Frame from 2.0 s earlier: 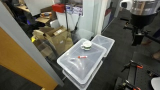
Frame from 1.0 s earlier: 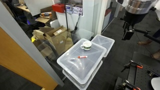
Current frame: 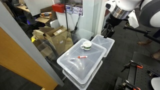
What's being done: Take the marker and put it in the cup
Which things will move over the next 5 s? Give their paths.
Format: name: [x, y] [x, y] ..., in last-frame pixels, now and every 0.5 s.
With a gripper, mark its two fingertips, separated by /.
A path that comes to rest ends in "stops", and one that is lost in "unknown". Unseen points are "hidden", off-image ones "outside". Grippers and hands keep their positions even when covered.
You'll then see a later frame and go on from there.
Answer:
gripper: [104, 28]/[105, 37] [100, 34]/[101, 42] [97, 37]/[98, 44] [96, 39]/[96, 46] [96, 39]/[96, 47] [94, 41]/[94, 48] [91, 45]/[91, 52] [88, 47]/[88, 53] [86, 49]/[87, 55] [85, 52]/[86, 58] [85, 53]/[85, 58]

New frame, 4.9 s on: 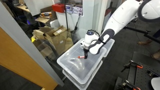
red and white marker: [83, 57] [83, 57] [83, 57] [82, 57] [81, 53] [81, 48] [82, 43] [83, 40] stops
gripper: [85, 53]/[85, 58] [84, 54]/[84, 60] [83, 57]/[83, 59] [83, 57]/[83, 58] [81, 52]/[81, 53] [81, 47]/[81, 48] [81, 42]/[81, 43] [84, 39]/[83, 41] [85, 39]/[85, 40] [84, 38]/[84, 39] [84, 38]/[84, 40]

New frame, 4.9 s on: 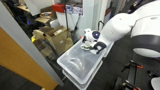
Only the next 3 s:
red and white marker: [84, 40] [85, 41] [86, 43] [86, 45] stops
gripper: [84, 38]/[83, 39] [85, 40]/[84, 41] [86, 40]/[85, 42] [87, 39]/[84, 43] [86, 37]/[83, 42] [85, 35]/[81, 40] [82, 34]/[78, 40]

